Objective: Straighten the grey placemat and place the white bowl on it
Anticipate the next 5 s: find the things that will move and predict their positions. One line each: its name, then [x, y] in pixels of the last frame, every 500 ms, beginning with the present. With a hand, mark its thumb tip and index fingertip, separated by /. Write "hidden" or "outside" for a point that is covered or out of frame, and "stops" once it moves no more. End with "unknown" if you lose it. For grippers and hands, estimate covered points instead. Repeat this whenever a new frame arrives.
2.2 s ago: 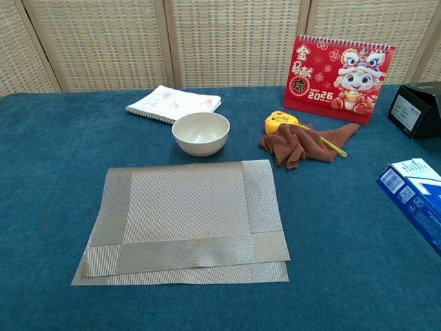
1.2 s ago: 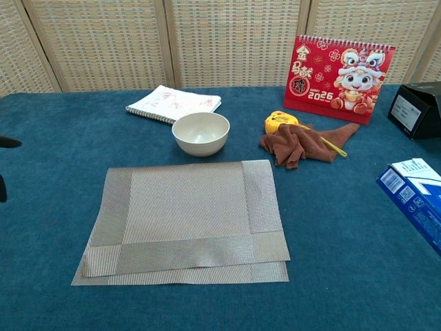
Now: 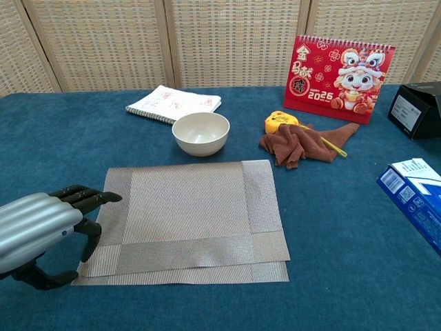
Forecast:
grey placemat: [188, 223] [188, 223] [189, 223] [189, 223] [189, 222] [185, 215] [183, 192] [182, 178] [183, 198] stops
left hand: [76, 274]/[83, 261] [82, 273]/[87, 264] [86, 273]/[89, 268] [87, 268]/[89, 266] [90, 231]/[92, 228] [101, 143]/[103, 138] [117, 84]/[117, 80] [100, 73]/[101, 66] [93, 87]/[99, 25] [43, 98]/[54, 20] outside

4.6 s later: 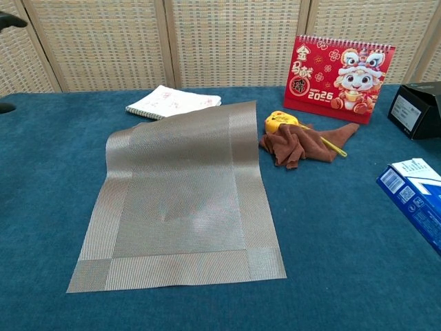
right hand: outside outside [433, 279]/[362, 177] [360, 291]/[301, 195] [303, 285]/[259, 200] [292, 276]/[258, 197] [285, 274]/[254, 203] [266, 266]/[242, 215] [261, 261]/[262, 231] [257, 264]/[264, 238] [257, 254]/[260, 242]

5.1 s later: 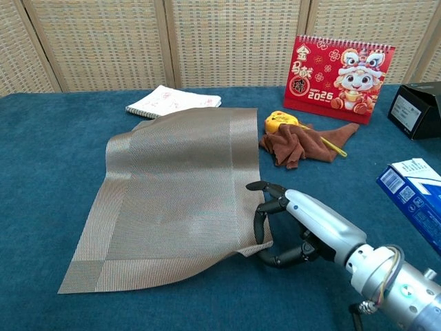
grey placemat: [177, 197] [176, 194] [188, 190] [212, 189] [245, 192] [270, 194] [285, 193] [301, 188] [306, 190] [305, 193] [305, 193]
right hand: [257, 251]/[259, 243] [256, 248]/[260, 240] [278, 227]/[285, 218] [318, 199]/[325, 191] [364, 174]/[371, 166] [386, 156]/[393, 148] [393, 136]/[399, 129] [403, 119]/[409, 111] [414, 123]/[402, 88] outside outside

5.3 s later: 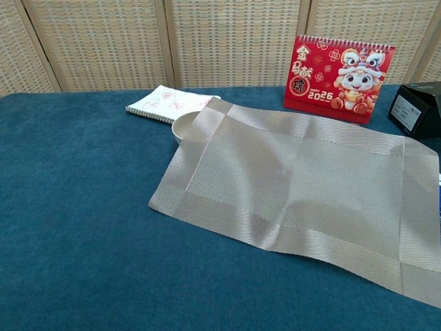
grey placemat: [305, 193] [305, 193] [305, 193] [305, 193] [305, 193] [305, 193] [287, 199] [257, 213] [227, 235] [218, 247] [216, 250]
left hand: outside [50, 172]/[84, 96] [105, 195]/[148, 126] [136, 206]/[181, 145] [160, 208]/[206, 154] [172, 197]/[201, 170] [160, 195]/[173, 182] [124, 204]/[139, 190] [80, 244]/[102, 224] [64, 269]/[91, 247] [47, 281]/[111, 210]

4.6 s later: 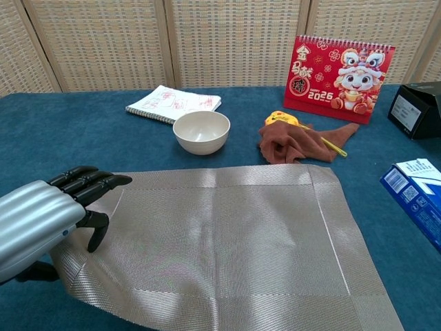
white bowl: [201, 132] [201, 132] [201, 132] [201, 132] [201, 132] [201, 132] [201, 132] [206, 128] [212, 126] [194, 151] [190, 189]
left hand: [62, 273]/[90, 250] [44, 283]/[117, 200] [35, 248]/[97, 151] [83, 188]/[121, 128] [144, 150]/[169, 110] [170, 149]/[192, 118] [189, 153]/[201, 134] [196, 153]/[201, 140] [200, 156]/[199, 145] [178, 183]/[173, 173] [165, 217]/[164, 208]

